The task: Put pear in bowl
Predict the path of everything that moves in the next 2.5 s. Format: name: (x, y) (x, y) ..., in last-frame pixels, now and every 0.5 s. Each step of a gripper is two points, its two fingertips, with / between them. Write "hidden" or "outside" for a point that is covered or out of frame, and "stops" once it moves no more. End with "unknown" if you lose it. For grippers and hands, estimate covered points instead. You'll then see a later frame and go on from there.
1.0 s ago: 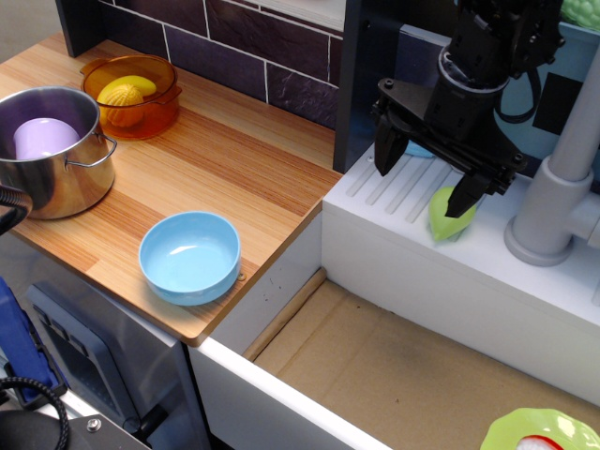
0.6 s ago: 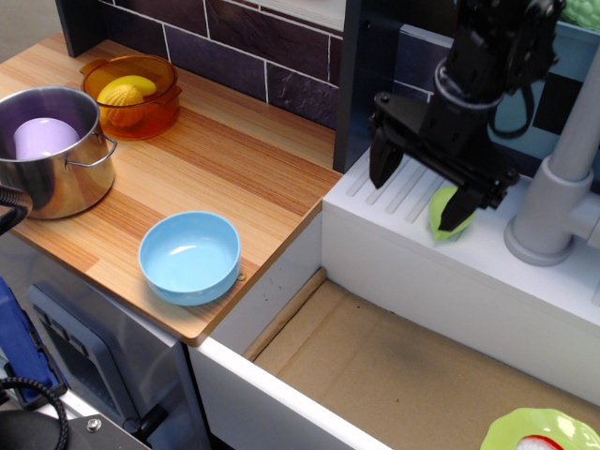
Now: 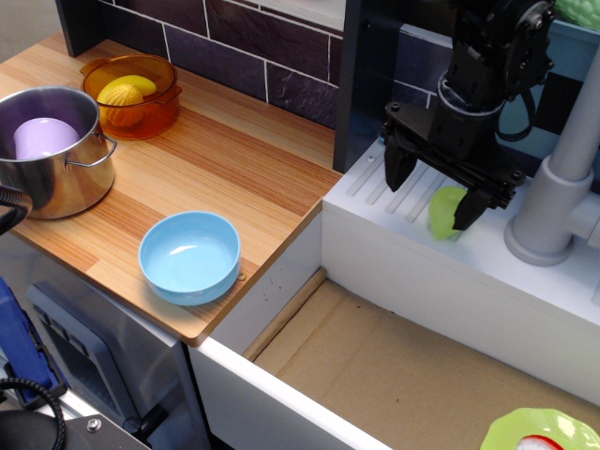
green toy pear: (451, 212) (440, 209) (384, 193) (328, 177) (261, 160) (222, 179)
black robot gripper: (393, 190)/(457, 230) (395, 196)/(457, 232) (347, 187)/(400, 221) (298, 178)/(342, 210) (236, 162)/(276, 195) (199, 181)/(237, 217)

